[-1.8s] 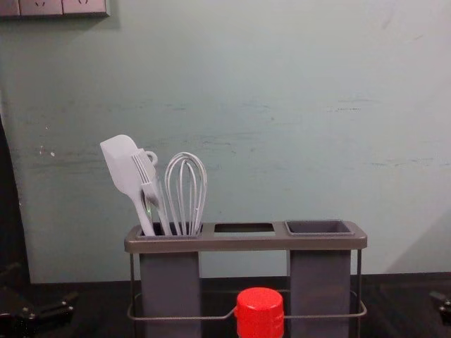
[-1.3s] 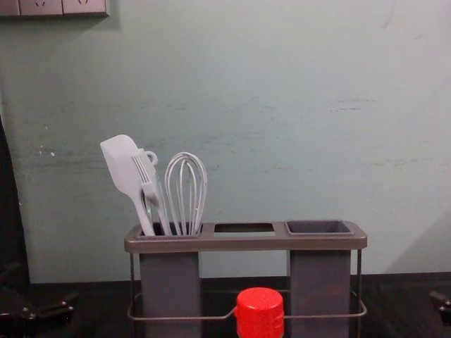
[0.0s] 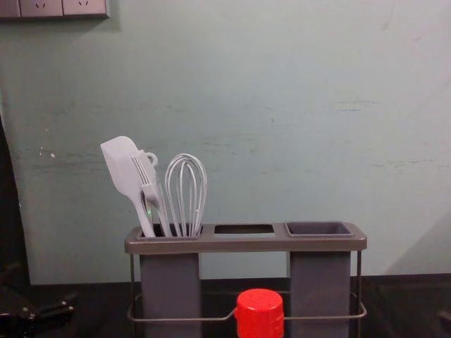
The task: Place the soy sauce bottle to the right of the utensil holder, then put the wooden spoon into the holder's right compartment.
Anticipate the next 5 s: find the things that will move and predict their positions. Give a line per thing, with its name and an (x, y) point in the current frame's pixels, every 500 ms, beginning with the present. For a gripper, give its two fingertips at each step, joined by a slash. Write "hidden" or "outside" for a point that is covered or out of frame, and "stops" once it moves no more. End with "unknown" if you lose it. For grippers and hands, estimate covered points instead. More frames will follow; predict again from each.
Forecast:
soy sauce bottle with red cap: (260, 332) (260, 332) (260, 332) (260, 332) (260, 332) (260, 332) (260, 332) (273, 329) (338, 311) (430, 297) (429, 285)
right gripper: (441, 317)/(450, 285) outside outside (268, 335)/(336, 294) (204, 327)/(283, 284) (201, 327)/(276, 287) (209, 323)/(266, 291) (236, 304)/(275, 283) (306, 252)/(347, 236) (410, 233)/(434, 224) (406, 222)/(436, 214)

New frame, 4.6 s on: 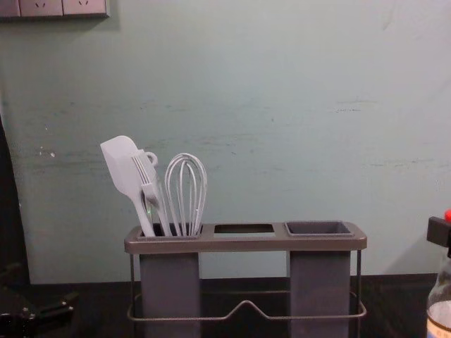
soy sauce bottle with red cap: (449, 294) (424, 283) (405, 280) (396, 281) (393, 286) stops
right gripper: (431, 230)/(450, 222) (400, 220)/(432, 213) (383, 219)/(413, 214) (375, 220)/(406, 214) (371, 211)/(407, 203) (363, 192)/(417, 176) (291, 276)/(351, 246) (264, 337)/(321, 326) (264, 337)/(321, 332) (264, 337)/(321, 333) outside

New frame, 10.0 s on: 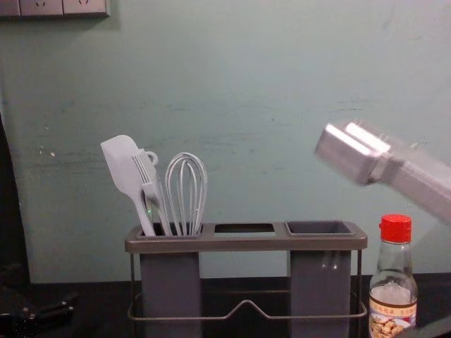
wooden spoon: hidden (390, 308) (397, 292) (394, 265) (377, 211) (331, 105) (313, 86) (303, 114) (295, 156) (296, 200) (300, 214)
right gripper: outside (314, 292)/(373, 253) (321, 272)/(384, 235) (315, 238)/(377, 204) (297, 177)/(357, 145) (259, 57)/(319, 32) (257, 32)/(315, 17) (258, 60)/(313, 52) (250, 103)/(303, 95) (252, 150)/(304, 142) (256, 167)/(308, 158)

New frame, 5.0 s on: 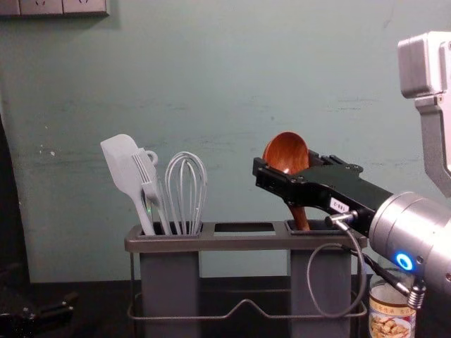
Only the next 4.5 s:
wooden spoon: (300, 214) (300, 213) (296, 225) stops
right gripper: (256, 167)/(308, 158) (257, 165)/(309, 156) (259, 121)/(319, 113) (272, 25)/(337, 16) (366, 4)/(430, 0) (437, 81)/(450, 62) (447, 176)/(450, 157) (431, 234)/(450, 215) (419, 247)/(450, 227) (419, 246)/(450, 226)

